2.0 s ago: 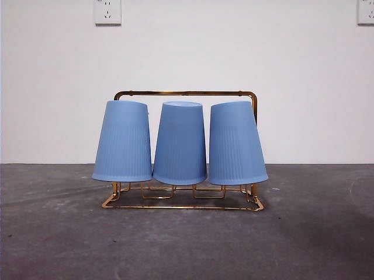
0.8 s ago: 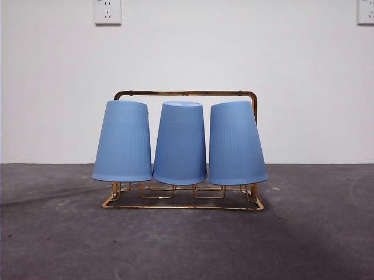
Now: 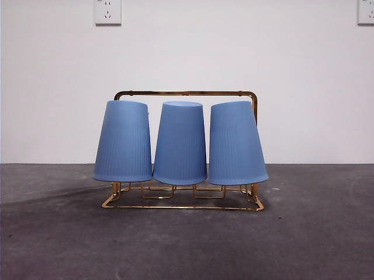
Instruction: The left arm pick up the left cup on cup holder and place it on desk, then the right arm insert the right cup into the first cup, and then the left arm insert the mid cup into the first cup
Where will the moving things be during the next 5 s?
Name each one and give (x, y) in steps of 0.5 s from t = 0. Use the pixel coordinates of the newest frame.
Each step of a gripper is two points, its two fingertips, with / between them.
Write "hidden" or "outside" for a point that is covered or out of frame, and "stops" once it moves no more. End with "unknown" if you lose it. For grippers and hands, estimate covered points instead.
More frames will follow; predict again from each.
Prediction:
blue ribbed cup: (237, 144) (237, 144) (237, 144) (237, 144) (237, 144) (236, 124) (246, 87) (271, 60) (240, 140) (204, 179) (199, 194)
right black gripper: outside outside outside (270, 20)/(305, 45) (215, 100)/(257, 114) (215, 104)/(253, 111) (225, 58)/(269, 70) (243, 12)/(303, 35) (211, 98)/(271, 109) (177, 139)/(233, 145) (172, 155)/(227, 157)

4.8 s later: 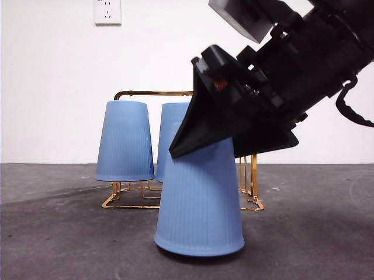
blue ribbed cup: (200, 191) (198, 197) (197, 201) stops
blue ribbed cup: (125, 142) (125, 142) (125, 142) (125, 142) (125, 142) (125, 142) (126, 137) (123, 106) (110, 50) (121, 12) (155, 27)
left black gripper: outside outside (58, 57)/(97, 22) (88, 127)/(130, 111) (100, 140)/(141, 129) (107, 131)/(144, 122) (107, 125)/(140, 117) (102, 96)/(135, 86) (84, 39)/(117, 26) outside outside

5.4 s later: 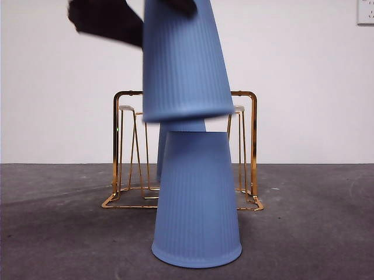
blue ribbed cup: (184, 57) (196, 112) (198, 159) (198, 178) stops
blue ribbed cup: (183, 144) (181, 143) (182, 143) (181, 143) (181, 143) (181, 143) (181, 143) (181, 143) (179, 115) (226, 38) (241, 4)
left black gripper: (148, 48)/(192, 12) (165, 97)/(209, 78) (168, 127)/(217, 113) (157, 106)/(208, 71) outside outside outside outside outside outside outside
right black gripper: outside outside outside outside (219, 0)/(264, 15) (191, 36)/(238, 51) (158, 85)/(207, 96) (156, 106)/(201, 108) (164, 80)/(200, 84) outside outside

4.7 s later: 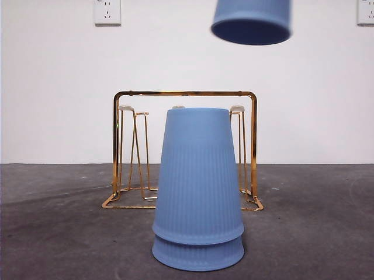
blue ribbed cup: (255, 2) (229, 7) (203, 54) (198, 113) (199, 153) stops
right black gripper: outside outside (184, 2)/(236, 21) (171, 56)/(224, 70) (169, 82)/(226, 100) outside outside outside outside outside outside

